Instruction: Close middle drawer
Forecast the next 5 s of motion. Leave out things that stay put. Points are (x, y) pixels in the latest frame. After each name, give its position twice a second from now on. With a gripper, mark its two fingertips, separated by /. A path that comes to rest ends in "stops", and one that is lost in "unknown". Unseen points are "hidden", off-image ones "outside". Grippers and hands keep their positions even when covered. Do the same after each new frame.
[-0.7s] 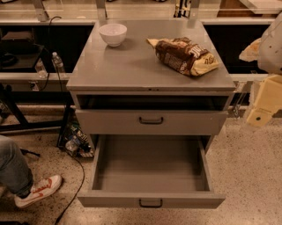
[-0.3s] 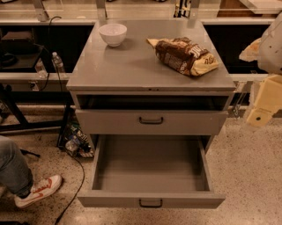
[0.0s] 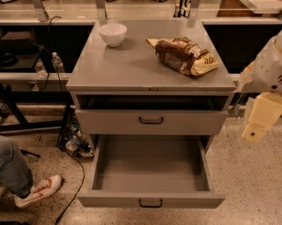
robot gripper: (247, 145)/(236, 89) (224, 193)/(227, 145) (216, 212)/(224, 167) (213, 220)/(221, 176) (203, 223)/(207, 190) (191, 223)/(193, 206) (183, 223)/(188, 213) (182, 223)/(188, 214) (188, 223)/(190, 214) (195, 221)/(191, 211) (194, 212)/(189, 203)

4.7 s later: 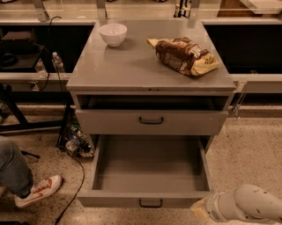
grey drawer with black handle: (151, 169) (151, 165) (151, 161) (151, 158) (150, 154) (151, 150) (150, 145) (150, 140) (150, 136) (150, 133) (149, 131)
robot gripper: (196, 216)/(191, 207) (193, 210)/(188, 200) (190, 204)/(185, 194) (188, 200)/(183, 189) (187, 196)/(182, 185) (186, 190)/(181, 180) (185, 186)/(180, 177) (183, 180)/(178, 171) (181, 173)/(176, 165) (178, 167)/(174, 159) (177, 164)/(172, 156)

